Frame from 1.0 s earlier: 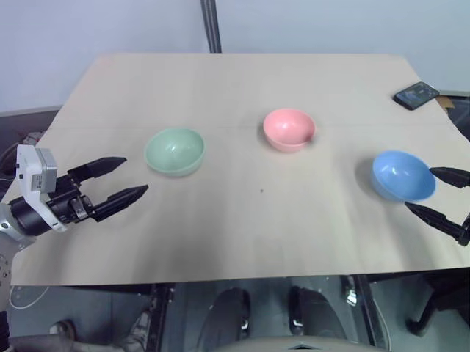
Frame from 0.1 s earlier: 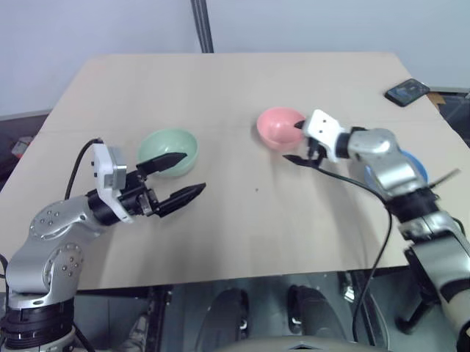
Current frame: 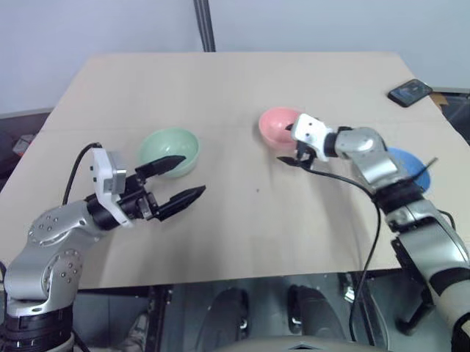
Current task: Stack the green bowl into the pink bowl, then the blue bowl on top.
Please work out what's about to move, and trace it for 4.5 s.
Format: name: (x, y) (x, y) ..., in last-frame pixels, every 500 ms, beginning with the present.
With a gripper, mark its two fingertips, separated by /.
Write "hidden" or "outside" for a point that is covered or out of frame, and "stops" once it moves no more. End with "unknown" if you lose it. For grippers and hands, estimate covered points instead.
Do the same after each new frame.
pink bowl: (282, 129) (274, 123) (263, 183) (266, 183) stops
green bowl: (168, 153) (168, 153) (168, 153) (176, 144) (183, 135) (253, 166) (269, 178) stops
blue bowl: (397, 174) (393, 171) (393, 171) (396, 172) (400, 174) (400, 174) (400, 174) (393, 165) (338, 137) (276, 169)
left gripper: (186, 158)/(206, 186) (175, 168)/(200, 195) (174, 161)/(201, 184) (182, 153)/(203, 172) (191, 145)/(205, 159) (258, 172)/(259, 187) (253, 153)/(258, 180) (233, 153)/(244, 191) (224, 159)/(238, 196) (223, 159)/(237, 194)
right gripper: (285, 128)/(276, 158) (269, 146)/(266, 153) (261, 199)/(266, 219) (285, 173)/(280, 202) (308, 147)/(294, 185) (340, 151)/(318, 188) (375, 161)/(348, 186) (370, 167)/(350, 178) (330, 151)/(315, 159) (270, 179)/(266, 196)

